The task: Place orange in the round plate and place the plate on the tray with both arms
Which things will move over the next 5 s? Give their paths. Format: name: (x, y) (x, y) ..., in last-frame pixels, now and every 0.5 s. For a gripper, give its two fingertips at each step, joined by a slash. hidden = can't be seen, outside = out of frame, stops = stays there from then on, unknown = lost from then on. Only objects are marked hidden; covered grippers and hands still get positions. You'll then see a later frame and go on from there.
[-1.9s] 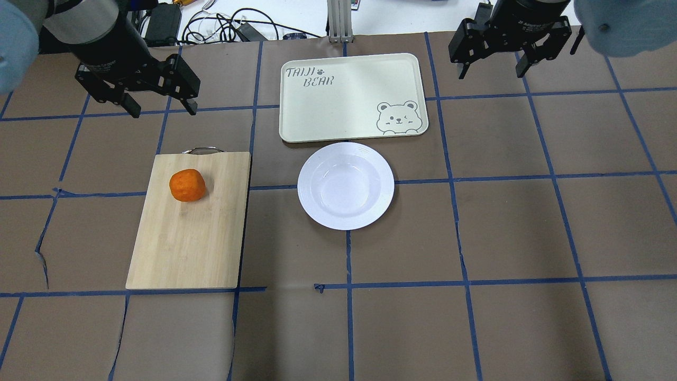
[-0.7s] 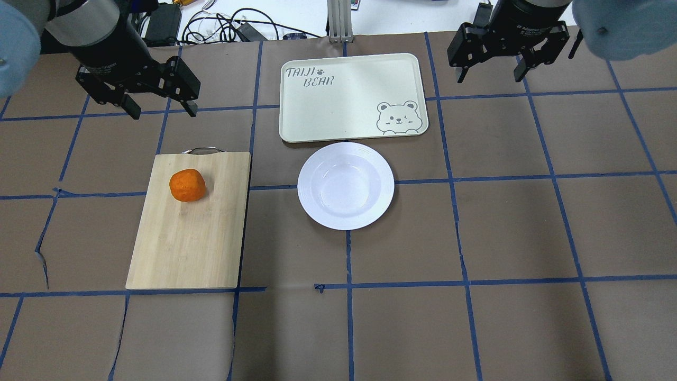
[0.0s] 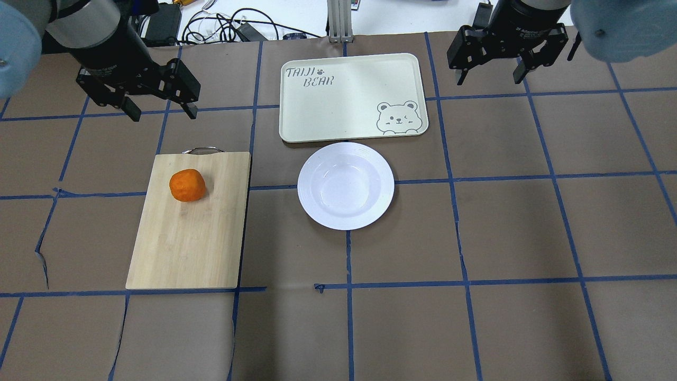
robot's left gripper: (141, 118)/(192, 115) (143, 123)/(194, 120) (151, 141)/(198, 137) (144, 163)/(187, 155) (151, 186)/(190, 178) (160, 191)/(198, 182) (160, 192)/(198, 179) (161, 194)/(198, 182) (164, 193)/(201, 181) (173, 189)/(202, 179) (177, 183)/(202, 173)

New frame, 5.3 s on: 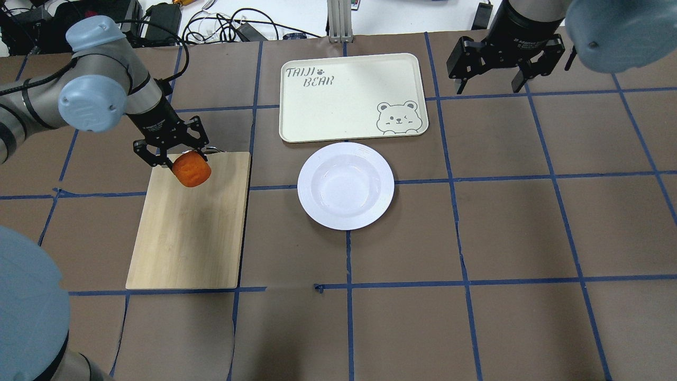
orange: (191, 168) (265, 158) (327, 157) (340, 175) (331, 182) (331, 174) (330, 174) (330, 175) (330, 175) (329, 175) (330, 162)
robot's left gripper: (179, 172)/(205, 161) (243, 154)/(267, 140) (315, 157)/(338, 143) (317, 159)/(350, 140) (239, 133)/(278, 122) (160, 124)/(204, 112) (135, 117)/(181, 105) (150, 119)/(197, 118) (150, 126)/(199, 123) (144, 148)/(195, 145) (144, 152)/(195, 148)
robot's right gripper: (460, 89)/(512, 89) (461, 89)/(512, 88) (461, 89)/(512, 89) (461, 89)/(512, 89) (453, 94)/(503, 95) (413, 125)/(452, 132) (389, 156)/(422, 166) (374, 173)/(405, 184) (361, 179)/(392, 189) (363, 182)/(385, 190) (372, 182)/(377, 184)

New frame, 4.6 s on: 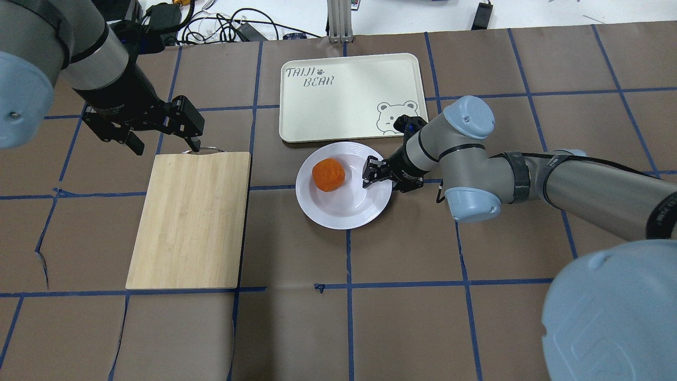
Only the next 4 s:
orange: (328, 175) (330, 160) (335, 138) (340, 100) (340, 76) (342, 77) stops
white round plate: (344, 185) (347, 169) (352, 148) (355, 110) (355, 85) stops
robot's right gripper: (365, 183)/(383, 190) (373, 179)/(376, 181) (381, 152)/(383, 153) (383, 111)/(385, 113) (381, 90)/(382, 91) (379, 85)/(390, 91) (398, 60)/(430, 70) (423, 46)/(466, 49) (450, 66)/(504, 64)

